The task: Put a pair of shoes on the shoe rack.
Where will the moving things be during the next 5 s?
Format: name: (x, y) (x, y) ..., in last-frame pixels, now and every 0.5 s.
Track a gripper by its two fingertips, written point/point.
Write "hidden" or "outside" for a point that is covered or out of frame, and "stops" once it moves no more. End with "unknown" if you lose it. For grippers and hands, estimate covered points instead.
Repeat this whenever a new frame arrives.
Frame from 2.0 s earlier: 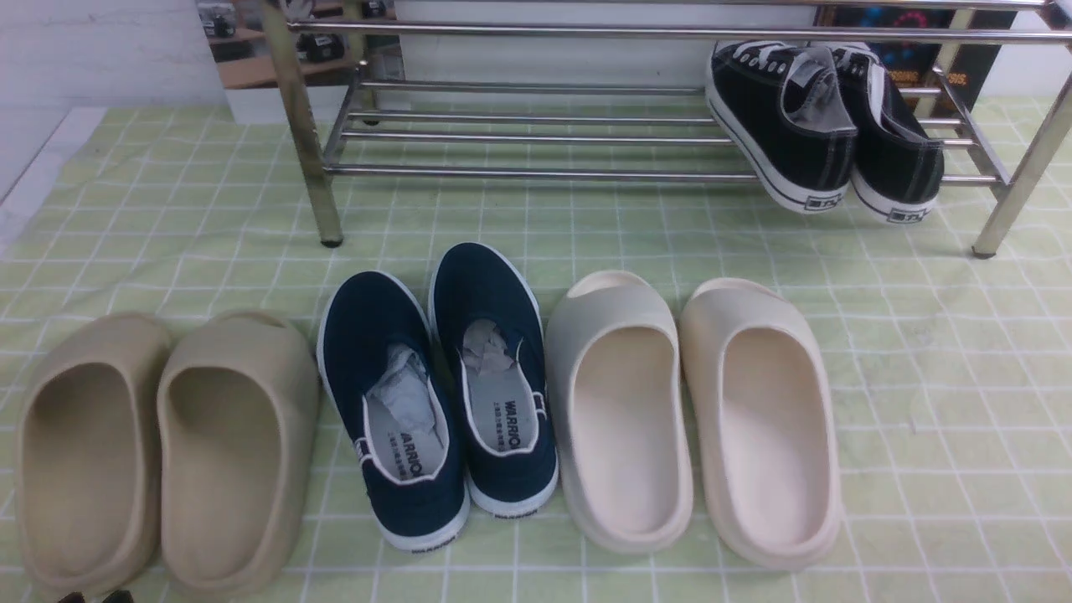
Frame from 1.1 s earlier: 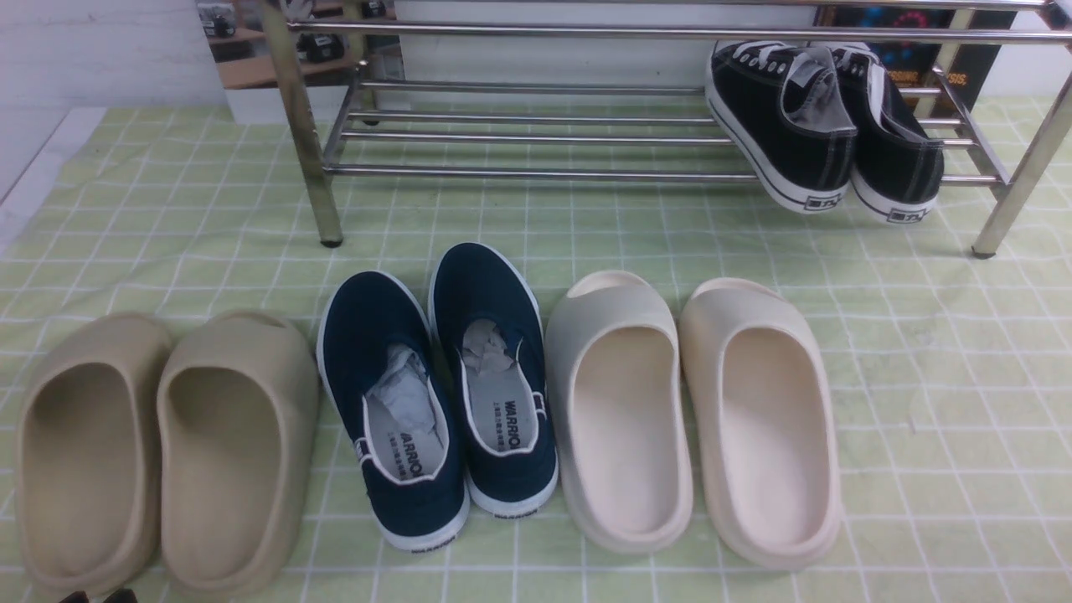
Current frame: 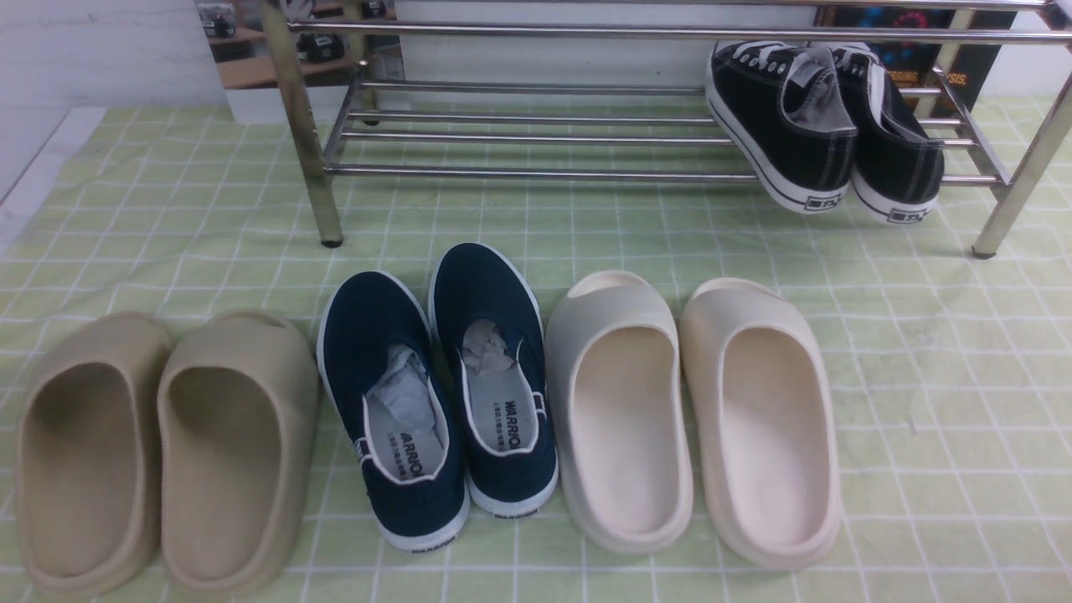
navy slip-on canvas shoe: (395, 409) (395, 409) (395, 409) (358, 358) (415, 215) (446, 149) (453, 131) stops
navy slip-on canvas shoe: (494, 379) (494, 379) (494, 379) (494, 379) (494, 379) (494, 379) (494, 379) (494, 379) (488, 385) (491, 362) (551, 203)
robot's left gripper: outside (248, 409)/(248, 409) (348, 409)/(404, 400) (363, 373)/(367, 373) (413, 167)/(417, 167) (432, 118)/(436, 117) (432, 99)/(459, 89) (413, 138)/(479, 129) (447, 383)/(494, 371) (456, 357)/(458, 357) (536, 186)/(538, 185)

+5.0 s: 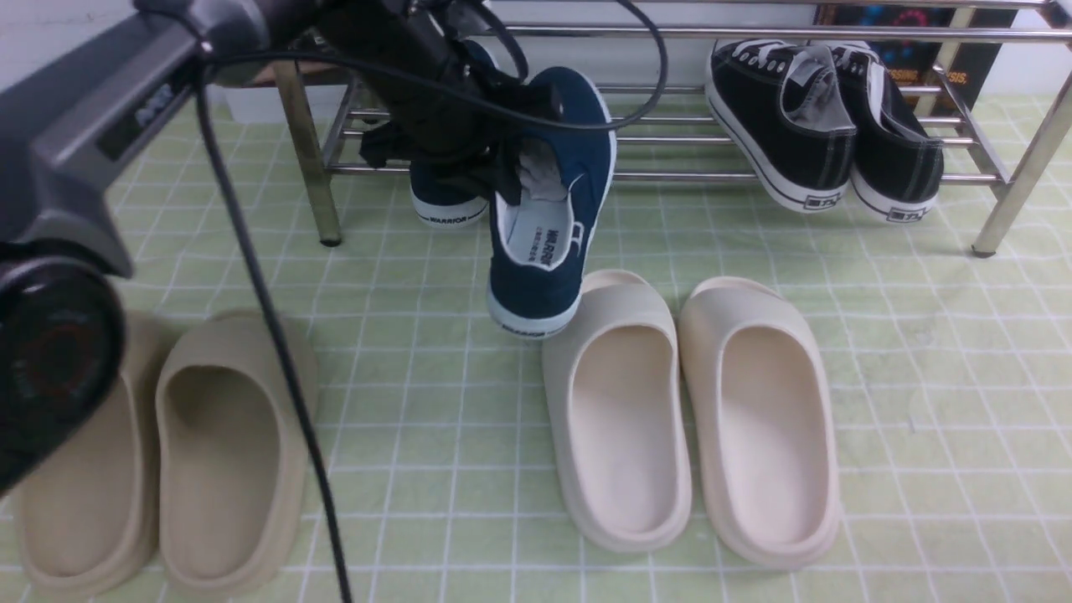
navy slip-on canvas shoe: (551, 203) (571, 147) (568, 121) (566, 126) stops
robot's left gripper: (536, 186)/(538, 185) (565, 138)/(566, 137) (559, 111)/(566, 108) (535, 95)/(576, 78) (609, 160)/(609, 160) (606, 229)/(606, 229) (611, 184)/(611, 184) (534, 183)/(534, 183) (505, 198)/(505, 198) (457, 24)/(457, 24) (169, 114)/(169, 114)

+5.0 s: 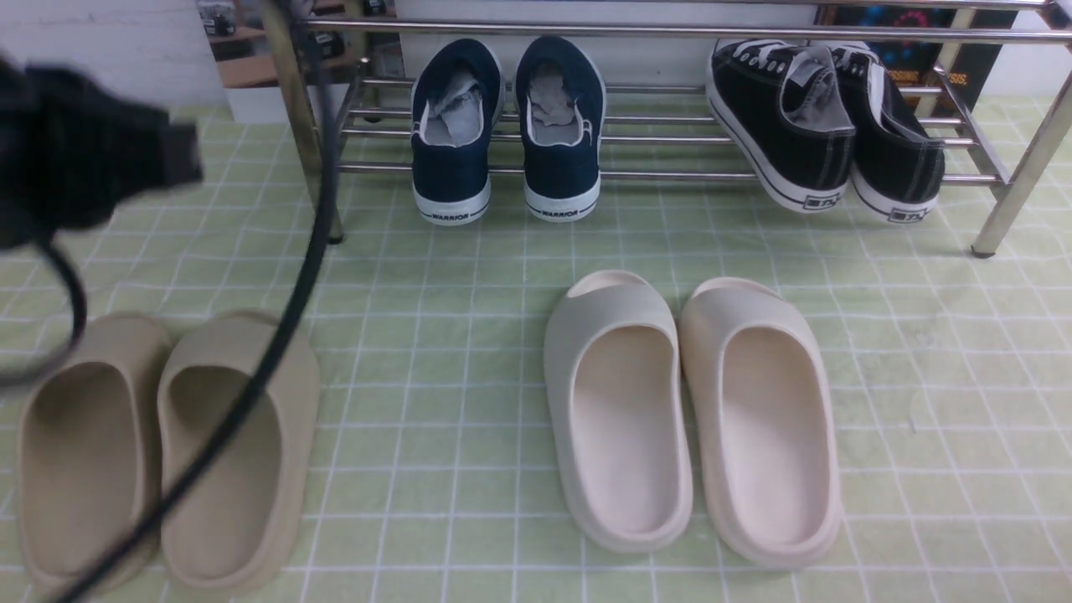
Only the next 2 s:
robot's left gripper: (169, 114)/(169, 114) (156, 485)/(156, 485) (85, 549)/(85, 549) outside outside

